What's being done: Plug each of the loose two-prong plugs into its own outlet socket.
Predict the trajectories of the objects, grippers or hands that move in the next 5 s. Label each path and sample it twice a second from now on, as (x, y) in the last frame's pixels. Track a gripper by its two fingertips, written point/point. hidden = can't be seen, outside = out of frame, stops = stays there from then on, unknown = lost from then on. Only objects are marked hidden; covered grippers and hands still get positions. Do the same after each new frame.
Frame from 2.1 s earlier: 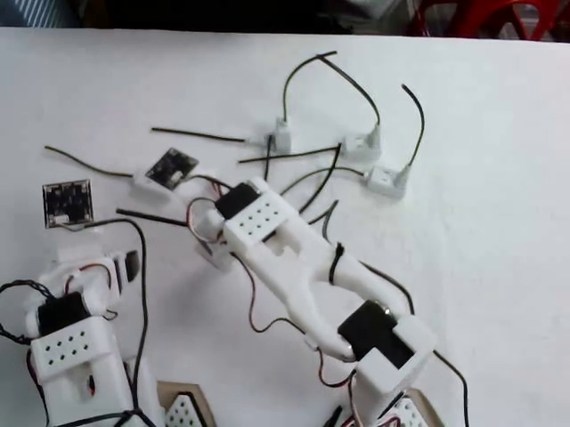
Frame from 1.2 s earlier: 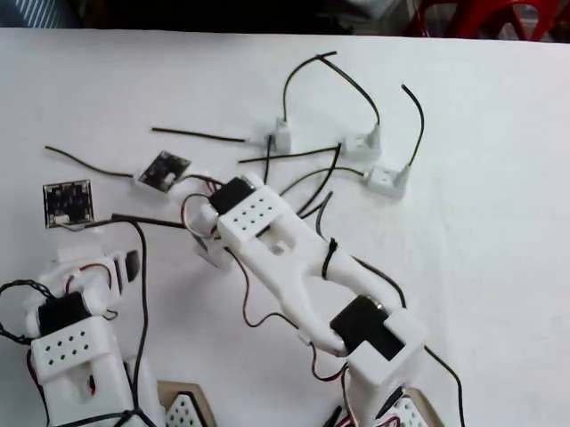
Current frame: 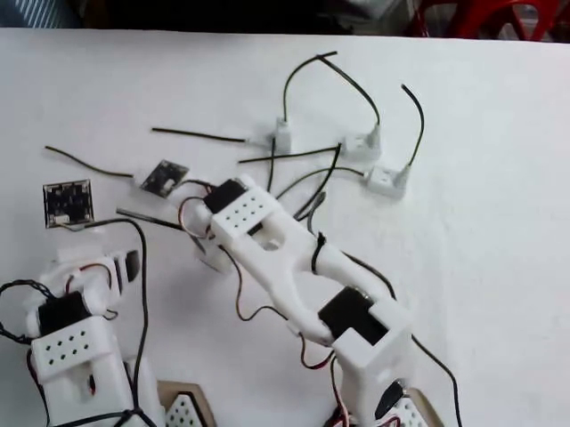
white two-prong plug with black cord: (209, 247) (235, 203) (242, 176) (222, 175) (215, 175) stops
white two-prong plug with black cord: (277, 244) (277, 244) (277, 244) (276, 244) (273, 246) (268, 244) (269, 245) (276, 250) (283, 260) (288, 271) (292, 276)
white socket and plug pair with cords: (275, 138) (279, 132) (281, 128) stops
right gripper: (211, 254)/(221, 245) (232, 214)/(244, 205) (251, 199)/(266, 189) (266, 221)/(287, 211) (268, 236)/(290, 225) (260, 242)/(284, 231) (261, 246)/(283, 236) (266, 252)/(286, 244) (271, 259)/(290, 251) (277, 270)/(295, 261) (282, 278)/(299, 268)

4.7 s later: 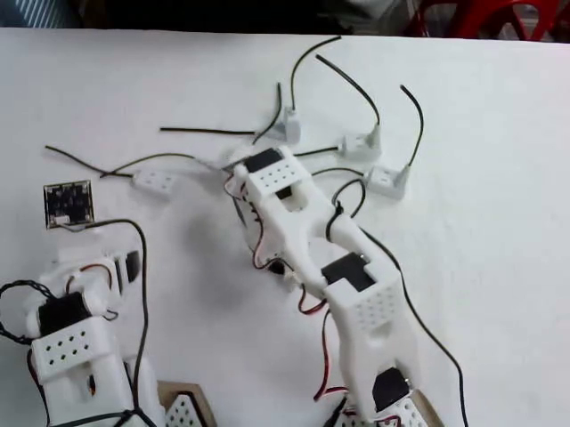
white two-prong plug with black cord: (290, 274) (293, 277) (291, 259) (273, 243) (256, 228) (246, 230) (254, 237) (264, 231) (273, 221) (275, 219) (278, 216)
white outlet socket with black cord: (154, 183) (154, 183) (154, 183) (154, 183) (154, 183) (154, 183) (154, 183) (154, 183) (154, 183) (154, 183) (167, 191)
left gripper: (136, 257)/(129, 255) (136, 257)/(129, 255) (136, 254)/(129, 253) (146, 242)/(139, 241) (156, 230)/(149, 228) (201, 204)/(193, 202) (245, 215)/(237, 211) (195, 197)/(187, 195) (167, 204)/(162, 197) (157, 198)/(154, 189) (164, 205)/(162, 190)
right gripper: (280, 273)/(297, 264) (283, 281)/(300, 271) (281, 259)/(298, 250) (263, 247)/(280, 238) (244, 235)/(262, 226) (235, 233)/(253, 223) (243, 235)/(260, 226) (246, 226)/(268, 219) (255, 214)/(278, 209) (256, 212)/(280, 206) (259, 209)/(282, 203)

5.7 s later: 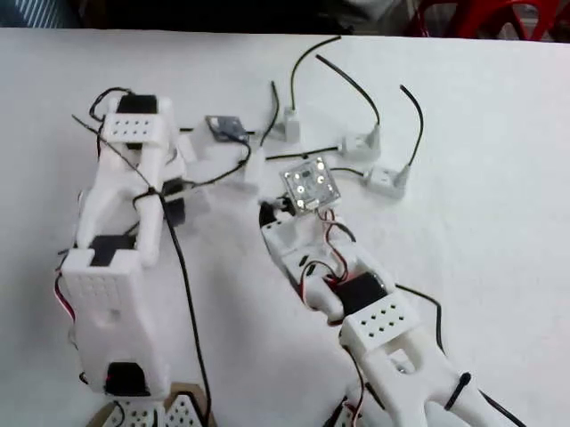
white two-prong plug with black cord: (281, 211) (293, 204) (294, 209) (287, 216) (264, 230) (249, 236) stops
white outlet socket with black cord: (188, 203) (193, 213) (212, 231) (224, 244) (224, 243) (224, 243) (225, 244) (227, 243) (227, 243) (228, 244) (229, 248)
left gripper: (179, 222)/(179, 196) (194, 227)/(192, 206) (189, 233)/(187, 217) (183, 241)/(180, 231) (174, 255)/(168, 249) (170, 262)/(163, 258) (166, 264)/(159, 261) (162, 261)/(155, 258) (161, 260)/(153, 256) (163, 261)/(156, 257) (166, 260)/(159, 256)
right gripper: (264, 204)/(287, 198) (275, 197)/(298, 193) (277, 204)/(300, 200) (272, 214)/(294, 209) (253, 233)/(272, 224) (240, 241)/(258, 230) stops

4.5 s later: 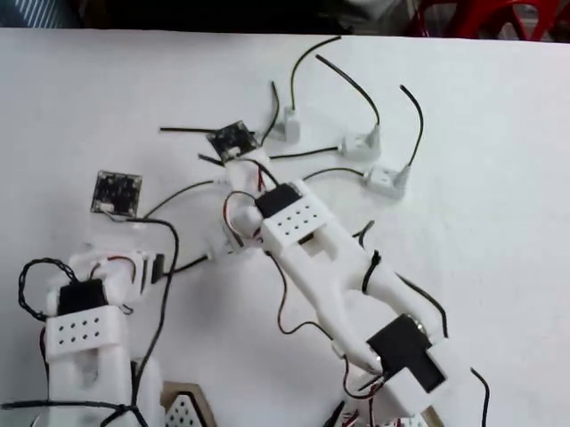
white two-prong plug with black cord: (246, 233) (247, 236) (242, 238) (246, 248) (251, 259) (255, 266) (265, 278) (269, 274) (272, 267) (274, 262) (283, 259)
white outlet socket with black cord: (228, 245) (229, 248) (227, 252) (228, 256) (230, 259) (227, 260) (219, 255) stops
right gripper: (238, 239)/(256, 228) (239, 242)/(256, 230) (234, 245)/(252, 233) (238, 255)/(256, 243) (244, 266)/(261, 254) (247, 274)/(266, 261) (254, 289)/(276, 273) (253, 282)/(276, 266) (249, 271)/(274, 255) (245, 263)/(271, 247) (265, 258)/(290, 245)

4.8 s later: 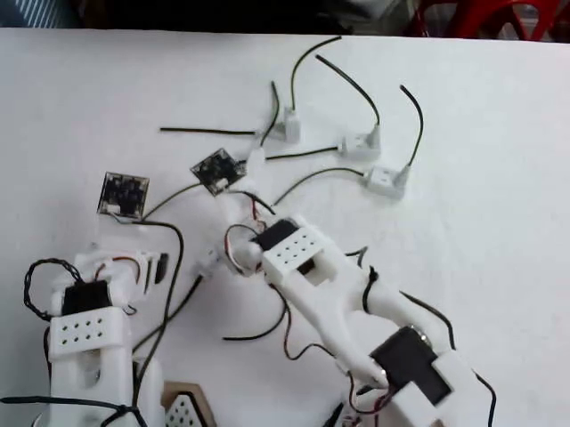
white two-prong plug with black cord: (274, 262) (295, 256) (295, 256) (332, 265) (363, 272) (364, 274) (364, 274) (364, 274) (364, 273) (357, 269) (350, 265)
right gripper: (241, 268)/(267, 252) (300, 244)/(324, 235) (274, 245)/(300, 233) (322, 255)/(346, 249) (364, 262)/(385, 257) (373, 261)/(384, 242) (355, 283)/(354, 256) (357, 287)/(355, 262) (361, 282)/(361, 265) (354, 277)/(357, 261) (346, 272)/(353, 257)

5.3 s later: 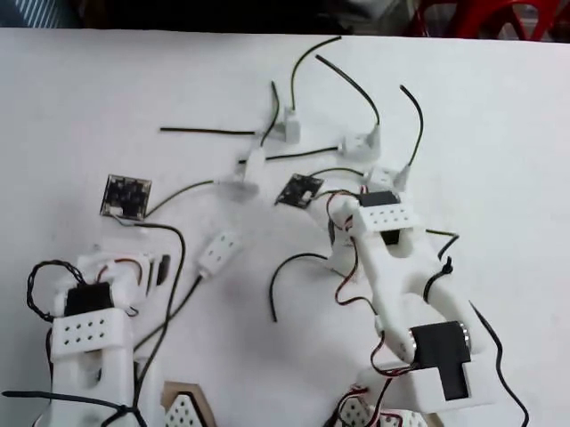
white two-prong plug with black cord: (346, 262) (320, 240) (293, 217) (268, 209) (245, 223) (227, 235) (233, 238) (233, 241) (227, 245) stops
left gripper: (168, 262)/(161, 258) (168, 262)/(161, 258) (168, 262)/(161, 258) (176, 255)/(169, 251) (196, 237)/(189, 234) (214, 224)/(207, 220) (226, 227)/(219, 222) (207, 223)/(199, 218) (165, 216)/(157, 213) (163, 223)/(155, 221) (163, 223)/(155, 221)
right gripper: (342, 270)/(351, 254) (314, 247)/(326, 233) (286, 224)/(300, 211) (259, 216)/(276, 205) (235, 232)/(252, 220) (216, 246)/(234, 234) (221, 249)/(239, 236) (222, 247)/(239, 236) (218, 248)/(234, 237) (222, 248)/(238, 237) (222, 241)/(238, 231)

